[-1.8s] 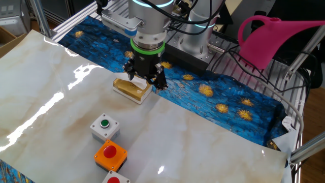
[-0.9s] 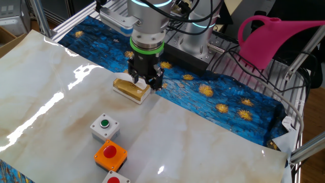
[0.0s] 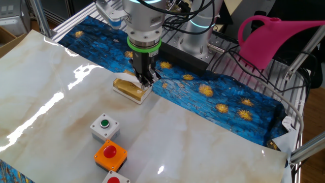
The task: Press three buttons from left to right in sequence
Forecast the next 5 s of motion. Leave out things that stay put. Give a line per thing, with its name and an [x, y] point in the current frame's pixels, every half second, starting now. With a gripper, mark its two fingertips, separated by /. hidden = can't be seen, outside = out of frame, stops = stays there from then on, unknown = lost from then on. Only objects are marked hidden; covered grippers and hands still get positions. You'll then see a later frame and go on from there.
gripper: [145, 89]/[145, 88] [145, 88]/[145, 88] [145, 88]/[145, 88] [145, 88]/[145, 88] [145, 89]/[145, 89] [146, 88]/[146, 88] [146, 88]/[146, 88] [146, 87]/[146, 87] [145, 89]/[145, 89] [136, 92]/[136, 92] [126, 97]/[126, 97]

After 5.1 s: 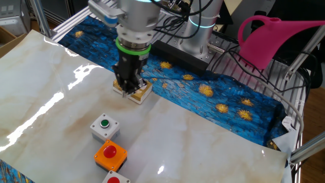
gripper: [123, 98]/[123, 98] [111, 103]/[111, 103] [108, 105]/[108, 105] [106, 109]/[106, 109] [105, 110]/[105, 110] [105, 111]/[105, 111] [108, 112]/[104, 108] [111, 115]/[98, 104] [110, 115]/[90, 101] [108, 115]/[86, 98] [104, 113]/[83, 98]

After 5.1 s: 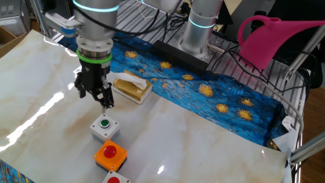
gripper: [104, 113]/[83, 98] [104, 114]/[83, 102] [104, 114]/[83, 102] [105, 113]/[84, 102] [105, 115]/[83, 103] [104, 115]/[82, 104] [104, 116]/[82, 104] [104, 117]/[82, 105] [103, 118]/[82, 106] stops

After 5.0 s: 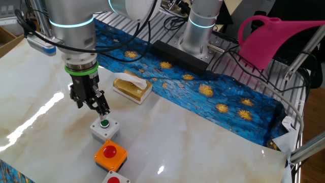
gripper: [103, 120]/[82, 108] [103, 120]/[81, 109] [102, 121]/[81, 110] [102, 121]/[82, 110] [100, 121]/[84, 112] [100, 121]/[84, 112] [100, 121]/[85, 111] stops

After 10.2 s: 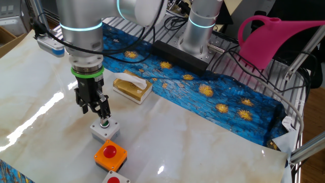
gripper: [103, 123]/[87, 114] [103, 123]/[86, 114] [103, 123]/[87, 114] [103, 124]/[87, 115] [104, 120]/[87, 110] [106, 118]/[90, 109] [109, 117]/[100, 112] [111, 115]/[111, 115] [118, 120]/[118, 120] [113, 127]/[113, 127] [108, 136]/[108, 136]

